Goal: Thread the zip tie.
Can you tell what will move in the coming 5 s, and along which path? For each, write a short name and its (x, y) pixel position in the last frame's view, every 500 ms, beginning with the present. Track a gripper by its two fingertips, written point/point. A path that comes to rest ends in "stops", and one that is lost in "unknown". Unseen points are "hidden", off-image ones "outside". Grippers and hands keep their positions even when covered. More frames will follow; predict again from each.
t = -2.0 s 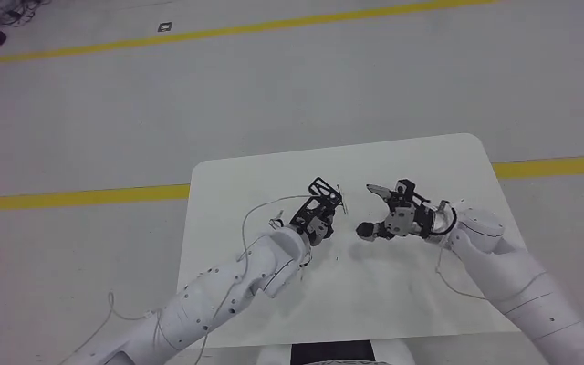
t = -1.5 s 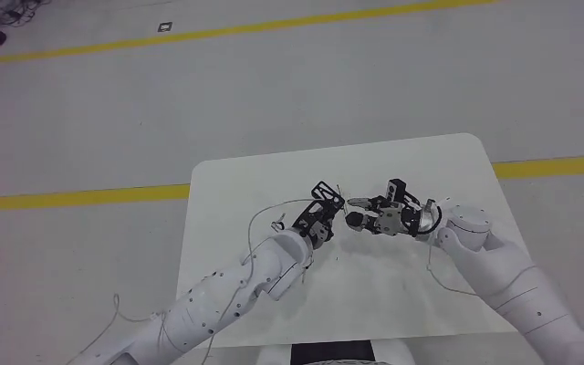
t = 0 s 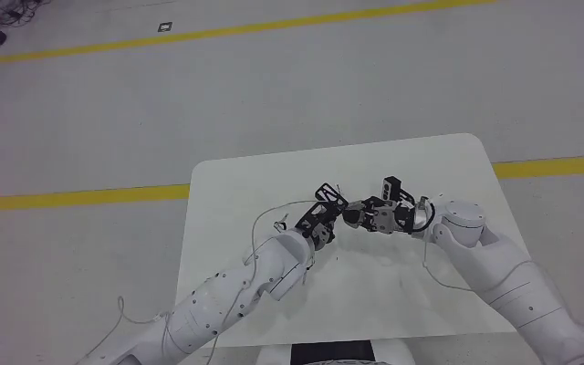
black zip tie: (331, 211) (331, 211) (331, 211) (331, 211) (331, 211) (331, 211) (331, 211) (331, 210) (333, 207) (343, 199) (351, 201)
robot's left gripper: (333, 217)/(333, 218) (333, 217)/(333, 218) (333, 217)/(333, 218) (333, 217)/(333, 218) (333, 217)/(333, 218) (333, 217)/(333, 218) (333, 217)/(333, 218) (333, 217)/(333, 218) (326, 211)/(339, 224) (310, 201)/(351, 239) (310, 201)/(351, 239)
robot's right gripper: (343, 206)/(342, 214) (342, 207)/(342, 214) (342, 211)/(342, 213) (342, 206)/(343, 219) (343, 206)/(344, 215) (342, 203)/(343, 211) (341, 205)/(341, 210) (341, 208)/(341, 209) (343, 205)/(343, 206) (355, 196)/(354, 197) (360, 200)/(360, 201)

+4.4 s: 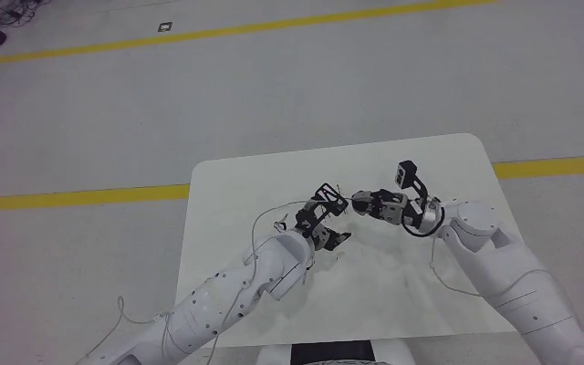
black zip tie: (341, 198) (349, 201) (359, 201) (359, 209) (358, 214) (359, 220) (357, 225) (352, 225) stops
robot's left gripper: (311, 202)/(350, 238) (310, 201)/(351, 239) (318, 206)/(357, 240) (332, 212)/(360, 234) (336, 210)/(361, 228) (336, 216)/(343, 212) (344, 223)/(346, 215) (349, 226)/(347, 214) stops
robot's right gripper: (352, 197)/(352, 197) (360, 200)/(360, 201) (370, 201)/(369, 202) (376, 208)/(376, 208) (373, 212)/(373, 212) (374, 219)/(374, 219) (369, 221)/(369, 221) (367, 222)/(367, 222) (357, 224)/(357, 224) stops

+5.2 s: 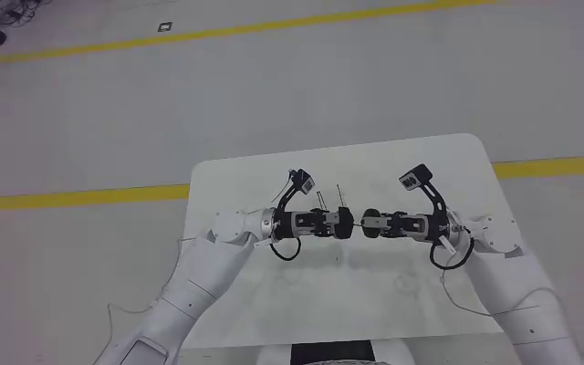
robot's left gripper: (353, 224)/(350, 215) (354, 223)/(351, 216) (355, 225)/(352, 218) (356, 224)/(355, 219) (358, 224)/(357, 220) stops
robot's right gripper: (362, 222)/(361, 222) (360, 228)/(359, 228) (359, 226)/(359, 226) (359, 222)/(359, 222) (358, 220)/(358, 221) (359, 220)/(359, 220) (359, 220)/(359, 220) (359, 220)/(358, 221) (359, 220)/(359, 220) (378, 209)/(370, 215) (384, 204)/(374, 221)

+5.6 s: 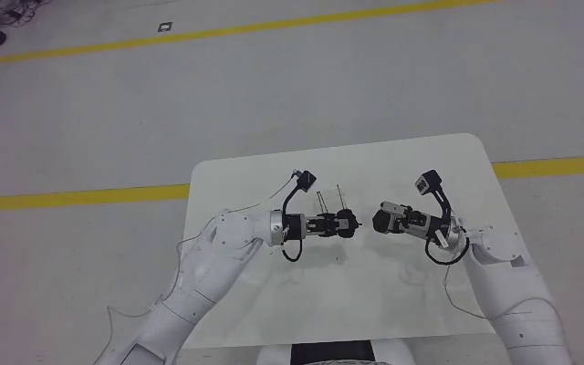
black zip tie: (342, 224) (331, 213) (323, 204) (319, 199) (319, 199) (306, 198) (293, 200) stops
robot's left gripper: (358, 222)/(359, 222) (349, 207)/(349, 207) (334, 193)/(334, 193) (334, 194)/(334, 194) (334, 194)/(334, 194) (323, 192)/(323, 192) (304, 194)/(304, 194) stops
robot's right gripper: (384, 204)/(374, 221) (384, 204)/(374, 221) (384, 204)/(374, 221) (384, 204)/(374, 221) (346, 213)/(365, 209) (336, 208)/(361, 197) (333, 210)/(359, 197) (315, 214)/(342, 198) (312, 217)/(339, 201) (309, 214)/(335, 200) (315, 212)/(332, 202)

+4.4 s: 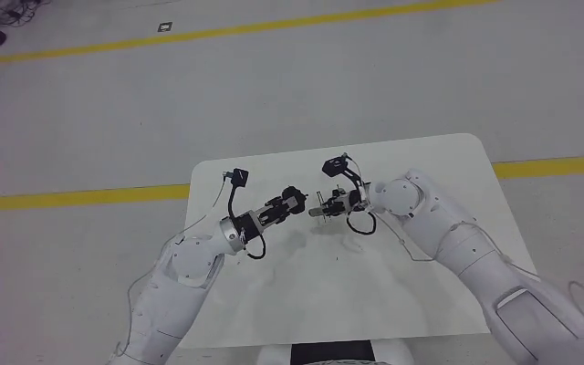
black zip tie: (325, 204) (325, 204) (325, 204) (325, 204) (325, 204) (324, 203) (323, 200) (323, 197) (331, 187) (331, 181) (327, 176)
robot's right gripper: (309, 214)/(336, 199) (314, 212)/(330, 203) (318, 212)/(332, 203) (321, 211)/(331, 205) (321, 210)/(329, 205) (322, 210)/(328, 206) (324, 208)/(324, 208) (323, 202)/(323, 201) (328, 191)/(328, 190) (327, 183)/(327, 182) (325, 177)/(325, 177)

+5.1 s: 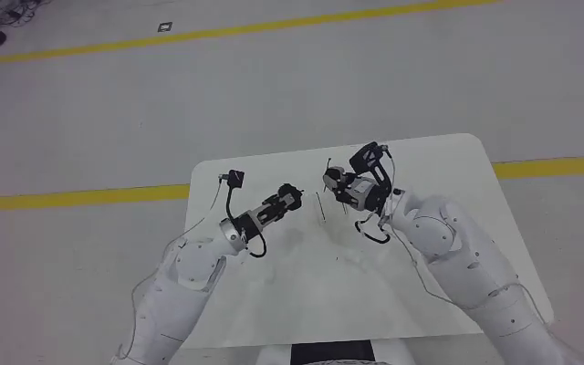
black zip tie: (327, 175) (324, 177) (324, 179) (323, 181) (322, 181) (322, 181) (313, 179) (311, 172) stops
robot's right gripper: (323, 177)/(324, 177) (320, 177)/(321, 177) (320, 178)/(321, 177) (317, 180)/(317, 179) (317, 180)/(317, 179) (317, 180)/(317, 179) (308, 178)/(309, 178) (306, 169)/(306, 169) stops

